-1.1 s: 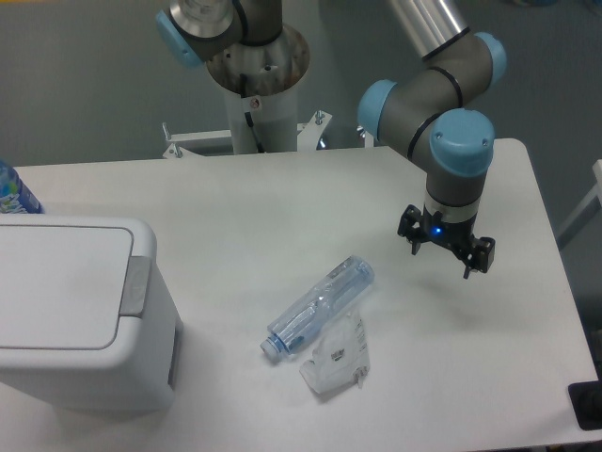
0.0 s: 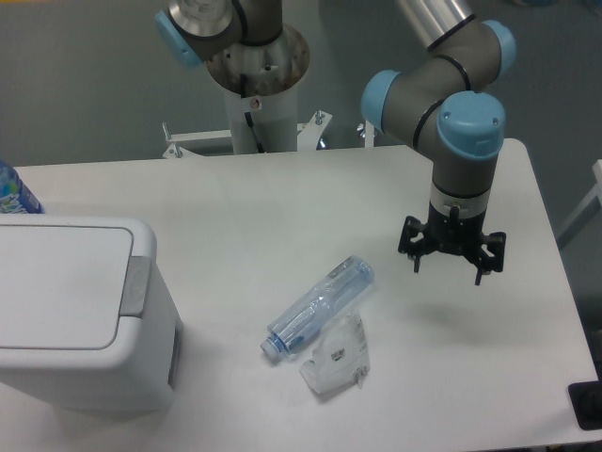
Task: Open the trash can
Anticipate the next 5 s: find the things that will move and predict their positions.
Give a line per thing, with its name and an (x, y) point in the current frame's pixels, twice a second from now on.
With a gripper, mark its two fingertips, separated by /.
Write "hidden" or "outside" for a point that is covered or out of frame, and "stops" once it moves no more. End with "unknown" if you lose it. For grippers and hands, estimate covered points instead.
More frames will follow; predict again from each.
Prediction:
gripper: (475, 279)/(419, 267) (463, 308)/(401, 312) (381, 331)/(309, 334) (257, 331)/(181, 324) (224, 303)/(149, 294) (211, 304)/(137, 293) (211, 303)/(137, 293) (213, 303)/(140, 293) (216, 303)/(142, 294) (264, 303)/(189, 298) (379, 309)/(309, 308)

